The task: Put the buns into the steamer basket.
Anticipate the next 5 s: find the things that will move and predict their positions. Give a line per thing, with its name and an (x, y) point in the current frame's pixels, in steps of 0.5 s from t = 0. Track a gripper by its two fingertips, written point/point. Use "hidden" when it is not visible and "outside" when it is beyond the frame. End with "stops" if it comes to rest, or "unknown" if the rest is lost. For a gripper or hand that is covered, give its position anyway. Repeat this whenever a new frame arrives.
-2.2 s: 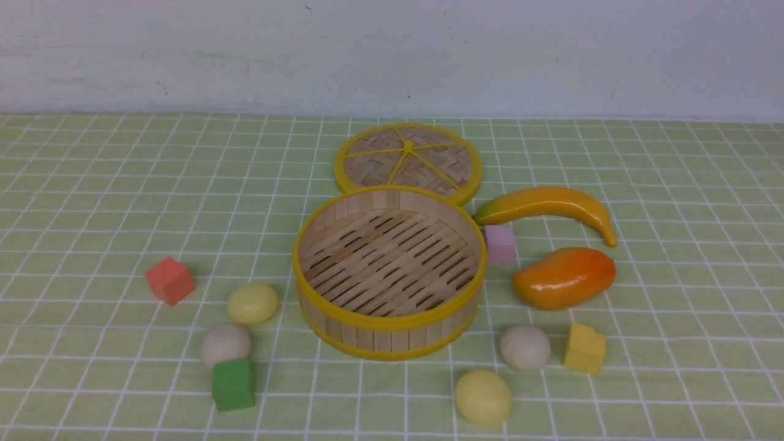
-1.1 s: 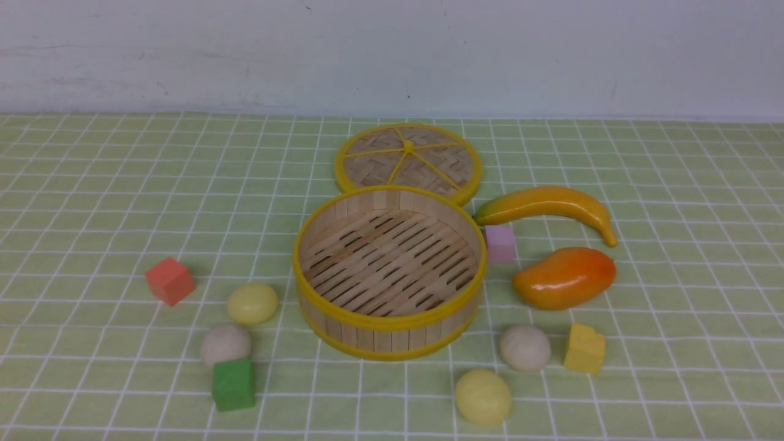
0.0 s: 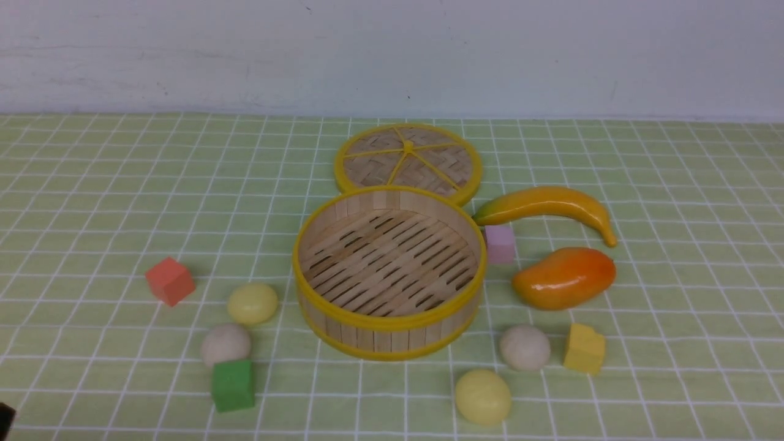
yellow bun: (254, 304) (254, 304) (254, 304) (254, 304) (254, 304) (254, 304) (252, 306) (245, 290) (261, 237) (301, 230) (347, 261)
robot's left gripper: outside/(4, 423) outside outside (95, 271)/(123, 259) (226, 257)/(250, 254) (235, 284)/(257, 282) (235, 299)/(248, 298) (240, 283)/(240, 283) (243, 245)/(243, 245) (336, 210)/(336, 210) (340, 248)/(347, 246)

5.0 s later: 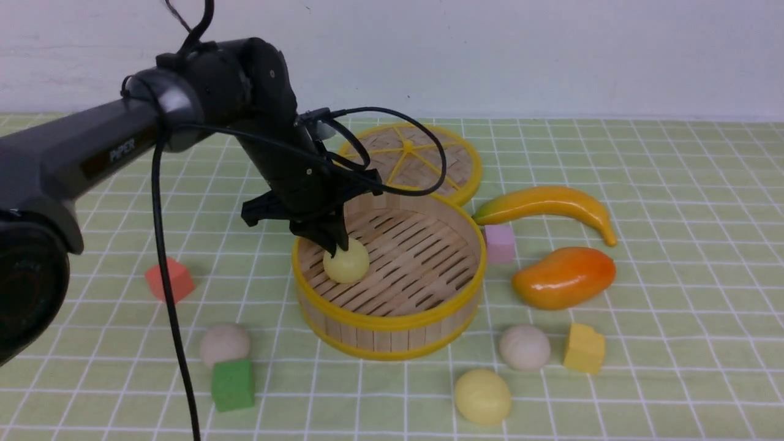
white bun: (227, 347) (227, 347) (227, 347) (227, 347) (240, 335) (309, 268) (355, 247) (368, 294) stops
robot's left gripper: (340, 248)/(347, 246) (222, 175)/(273, 174) (157, 280)/(203, 280) (200, 331)/(228, 331) (216, 335)/(228, 335) (244, 260)/(244, 260) (361, 251)/(362, 250) (351, 278)/(377, 271) (241, 125)/(279, 119) outside outside

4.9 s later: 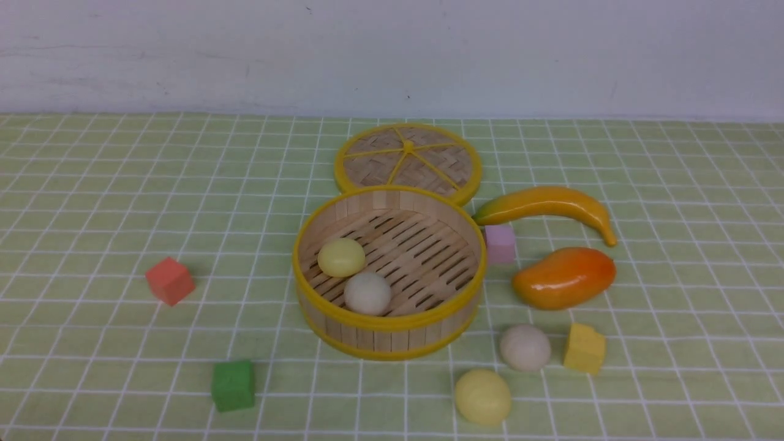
robot's right gripper: outside outside outside outside outside outside outside outside outside outside (639, 229)/(667, 229)

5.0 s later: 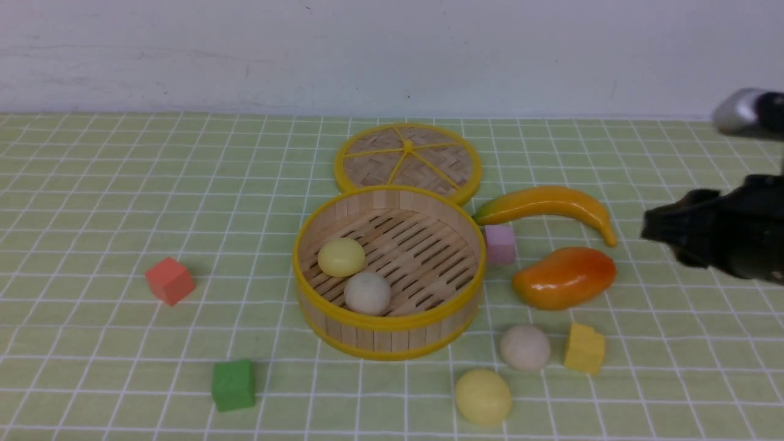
white bun: (524, 348) (524, 348) (524, 348) (523, 349) (528, 342) (498, 269) (448, 200) (431, 231) stops
robot's right gripper: (651, 220)/(679, 222) (535, 302)/(560, 297) (524, 337)/(545, 328) (518, 348)/(539, 339) (530, 347)/(531, 347) (524, 274)/(526, 273) (443, 193)/(444, 192) (431, 225)/(445, 221) (486, 211)/(527, 200) (495, 394)/(525, 381) (482, 387)/(499, 381)

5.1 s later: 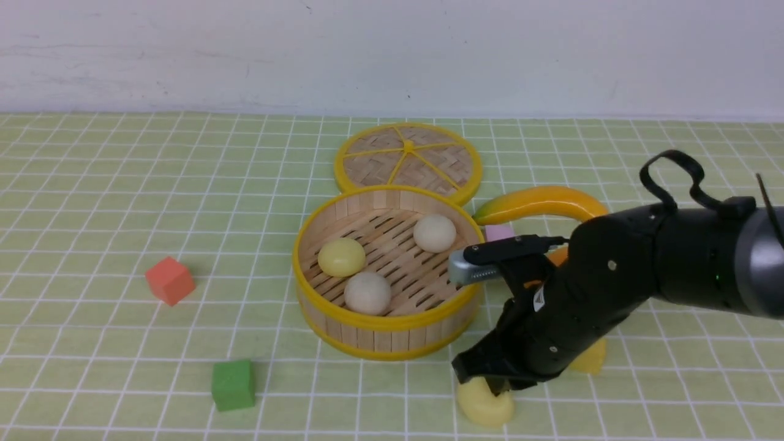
yellow bun: (485, 399) (475, 225) (431, 222) (431, 263) stops
robot's right gripper: (491, 384)/(493, 383) (480, 203)/(481, 203) (431, 246)/(433, 246) (434, 245)/(471, 239) (530, 286)/(538, 284) (543, 328)/(543, 328) (614, 183)/(615, 183) outside outside stops

